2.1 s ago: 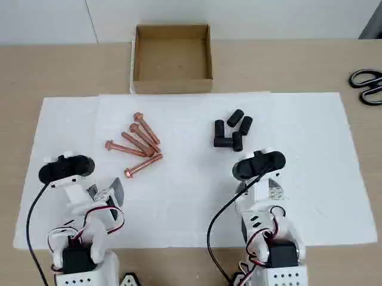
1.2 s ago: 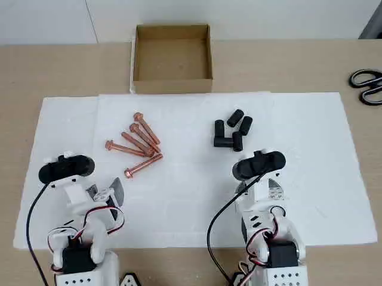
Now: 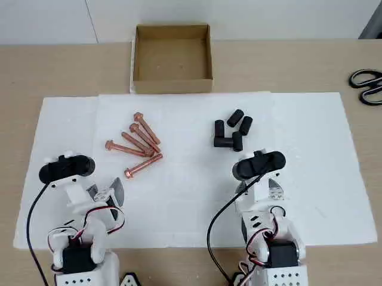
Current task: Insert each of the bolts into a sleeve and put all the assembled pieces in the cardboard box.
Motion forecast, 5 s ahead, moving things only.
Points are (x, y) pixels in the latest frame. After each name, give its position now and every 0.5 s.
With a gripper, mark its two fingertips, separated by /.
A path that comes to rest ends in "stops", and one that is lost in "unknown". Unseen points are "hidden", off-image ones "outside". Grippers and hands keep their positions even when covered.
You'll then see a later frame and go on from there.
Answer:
left gripper: (95, 184)/(118, 178) (97, 184)/(119, 178) (70, 154)/(96, 143) (69, 161)/(95, 152) (68, 169)/(94, 161) (64, 168)/(88, 161) stops
right gripper: (245, 178)/(268, 176) (247, 178)/(275, 172) (315, 142)/(352, 143) (289, 131)/(322, 133) (263, 120)/(291, 122) (245, 114)/(270, 117) (236, 118)/(259, 125) (236, 121)/(258, 128) (240, 121)/(261, 127) (239, 120)/(261, 124) (239, 127)/(260, 131)

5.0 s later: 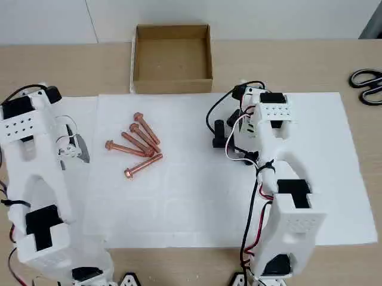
right gripper: (239, 127)/(260, 131) (240, 127)/(260, 131) (238, 126)/(258, 129) (240, 124)/(260, 127) (240, 126)/(259, 129) (240, 126)/(257, 129) (240, 126)/(256, 129) (241, 125)/(254, 129) (242, 125)/(253, 128) stops

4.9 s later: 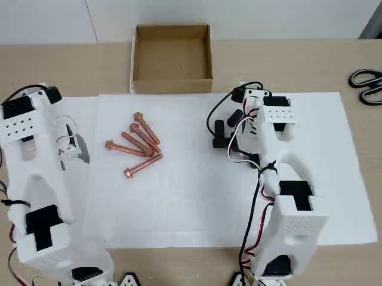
left gripper: (64, 170)/(89, 163) (78, 166)/(103, 162) (116, 182)/(138, 187) (139, 196)/(159, 206) (134, 174)/(156, 182) (126, 162)/(149, 168) (118, 167)/(140, 172) (114, 171)/(136, 176) (115, 172)/(136, 176) (115, 172)/(136, 176) (112, 171)/(133, 175)
right gripper: (242, 124)/(252, 127) (250, 116)/(261, 119) (261, 111)/(273, 113) (266, 110)/(278, 112) stops

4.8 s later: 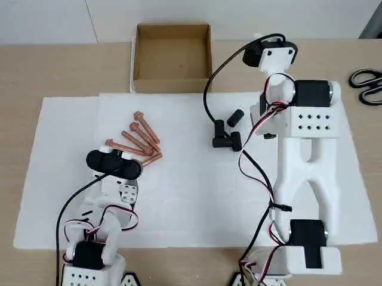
left gripper: (115, 172)/(136, 176) (107, 170)/(129, 173) (85, 158)/(108, 160) (71, 131)/(96, 130) (94, 124)/(115, 121) (104, 150)/(115, 143) (105, 153)/(116, 147) (104, 150)/(115, 143) (104, 150)/(119, 142) (108, 156)/(126, 145) (111, 160)/(127, 148)

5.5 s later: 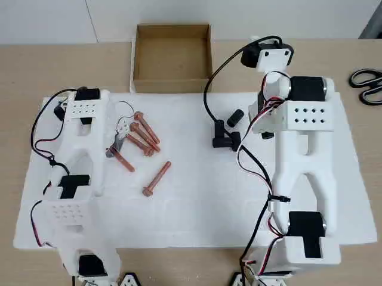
copper bolt: (120, 158) (109, 152) (112, 165) (111, 165) (111, 165) (112, 165) (106, 153) (97, 139) (88, 116) (95, 121) (136, 119)
black sleeve: hidden hidden hidden hidden hidden hidden hidden hidden (292, 148) (237, 141) (228, 156)
left gripper: (109, 157)/(117, 151) (105, 145)/(114, 145) (107, 151)/(118, 154) (106, 152)/(118, 155) (107, 159)/(118, 161) (109, 161)/(118, 163) (102, 148)/(110, 149) (92, 131)/(101, 131) (83, 120)/(94, 118) (91, 123)/(104, 118) (131, 120)/(144, 116)
right gripper: (264, 110)/(276, 111) (264, 110)/(276, 111) (264, 110)/(276, 111) (264, 110)/(276, 111) (264, 110)/(276, 111) (264, 110)/(276, 111) (269, 105)/(281, 106) (275, 99)/(288, 98) (282, 145)/(300, 142) (231, 145)/(245, 138) (221, 157)/(235, 153)

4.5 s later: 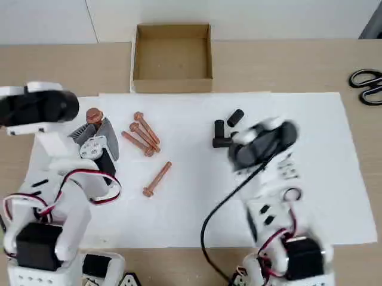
copper bolt: (95, 121) (136, 119) (152, 116) (170, 127) (175, 136) (176, 138) (179, 146) (183, 155) (186, 162) (189, 168) (198, 166)
black sleeve: (237, 141) (228, 156) (208, 165) (195, 169) (193, 170) (192, 170) (192, 170) (192, 170) (191, 170) (191, 171) (198, 169)
left gripper: (91, 123)/(104, 118) (131, 120)/(144, 116) (147, 116)/(160, 112) (165, 126)/(178, 123) (171, 135)/(184, 133) (171, 138)/(185, 136) (174, 145)/(188, 144) (178, 153)/(192, 153) (180, 160)/(194, 162) (180, 160)/(194, 174) (122, 160)/(145, 165)
right gripper: (231, 145)/(245, 138) (221, 157)/(235, 153) (199, 165)/(214, 160) (186, 171)/(201, 163) (184, 173)/(199, 163) (184, 174)/(198, 164) (184, 174)/(198, 164) (184, 174)/(198, 164) (184, 174)/(197, 164) (184, 174)/(197, 164) (191, 171)/(205, 162)

